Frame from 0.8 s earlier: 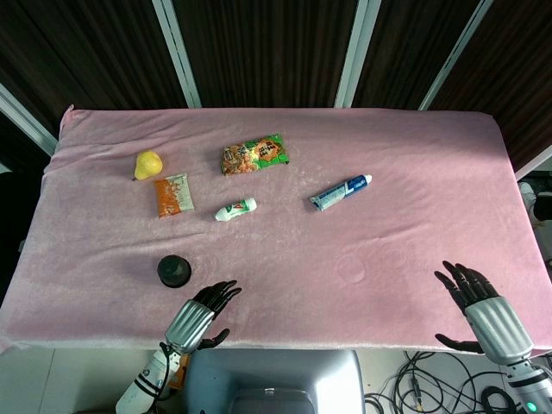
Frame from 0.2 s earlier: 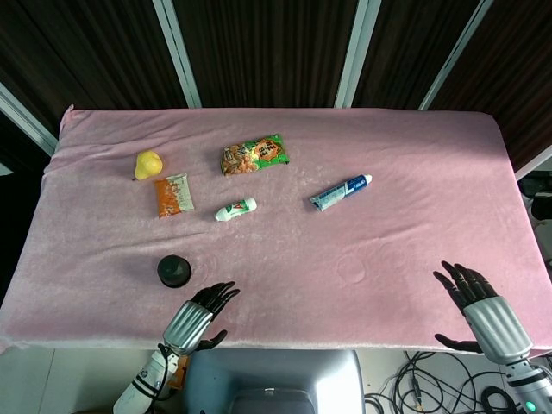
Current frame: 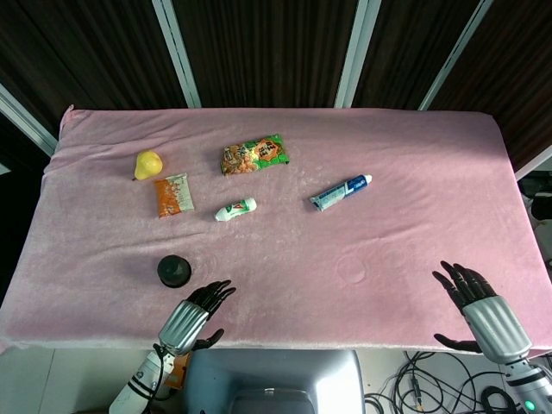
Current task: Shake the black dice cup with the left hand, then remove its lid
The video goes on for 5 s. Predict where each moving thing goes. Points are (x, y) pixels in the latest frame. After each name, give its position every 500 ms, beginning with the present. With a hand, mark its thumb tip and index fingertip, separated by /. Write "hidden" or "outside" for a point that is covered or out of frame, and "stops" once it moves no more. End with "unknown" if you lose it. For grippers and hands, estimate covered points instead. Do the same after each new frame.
black dice cup lid: (173, 270) (173, 270) (173, 270) (173, 270) (175, 269) (178, 271) (170, 263) (152, 250) (164, 262) stops
black dice cup base with dice: (175, 273) (175, 273) (175, 273) (175, 273) (176, 272) (179, 274) (172, 265) (154, 252) (169, 265) (163, 261) (164, 260)
left robot hand: (223, 330)/(236, 289) (194, 305)/(203, 263) (169, 291)/(174, 246) (173, 288)/(176, 245) (177, 286)/(179, 244) (181, 287)/(184, 250) (174, 279)/(176, 243) (157, 267)/(157, 231) (168, 281)/(170, 242) (162, 278)/(169, 242) (165, 277)/(169, 241)

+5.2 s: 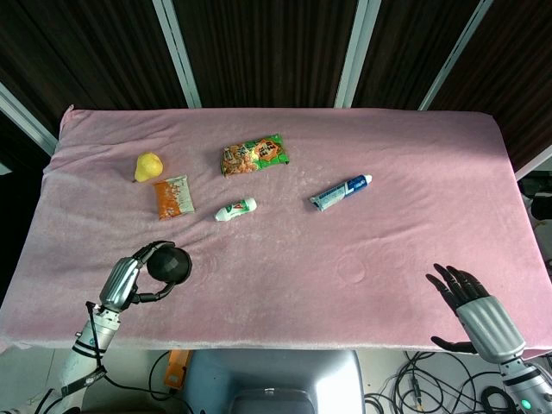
black dice cup lid: (168, 264) (178, 273) (181, 280) (181, 280) (180, 279) (180, 279) (180, 279) (172, 279) (151, 279) (142, 279) (141, 279)
black dice cup base with dice: (173, 266) (180, 274) (183, 281) stops
left robot hand: (173, 282)/(174, 244) (181, 291)/(184, 254) (183, 297)/(189, 260) (181, 298)/(187, 255) (178, 295)/(185, 251) (178, 293)/(186, 252) (180, 294)/(189, 262) (173, 293)/(180, 263) (152, 293)/(160, 262) (136, 292)/(141, 252) (103, 301)/(106, 259)

